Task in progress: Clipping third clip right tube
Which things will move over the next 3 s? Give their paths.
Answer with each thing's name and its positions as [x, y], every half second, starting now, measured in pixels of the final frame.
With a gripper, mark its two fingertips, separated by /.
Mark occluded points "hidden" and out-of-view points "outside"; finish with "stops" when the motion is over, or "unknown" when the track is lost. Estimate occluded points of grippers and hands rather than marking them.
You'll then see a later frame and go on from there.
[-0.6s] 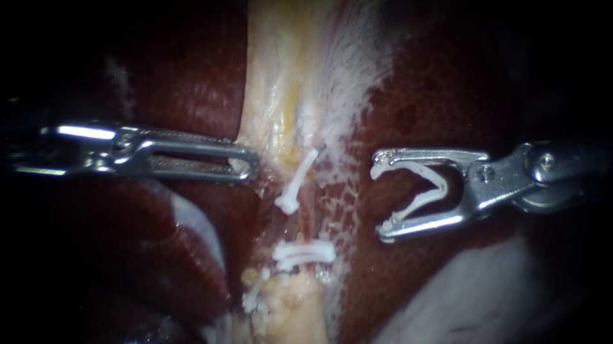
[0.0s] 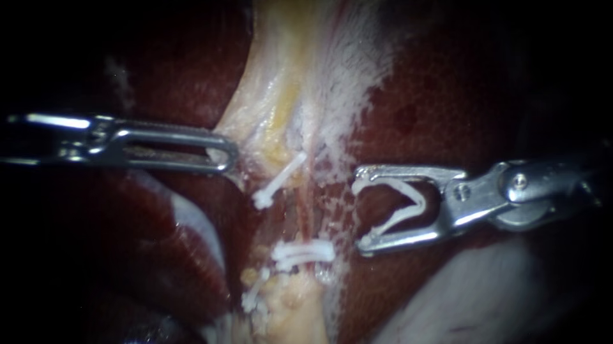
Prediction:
white surgical clip: [393, 208] [351, 228] [320, 231] [301, 236] [293, 237] stops
gallbladder with clipped duct: [283, 93] [262, 96] [254, 96] stops
pair of closed white clips: [305, 253] [291, 260] [283, 263] [282, 263] [284, 265] stops
left gripper: [235, 151]/[236, 160] [189, 135]/[190, 144] [181, 139]/[182, 149] stops
right gripper: [355, 174]/[358, 248] [317, 200]/[318, 264] [293, 200]/[287, 266] [278, 204]/[265, 272] [266, 213]/[255, 268] [261, 222]/[252, 250] [258, 227]/[252, 246]

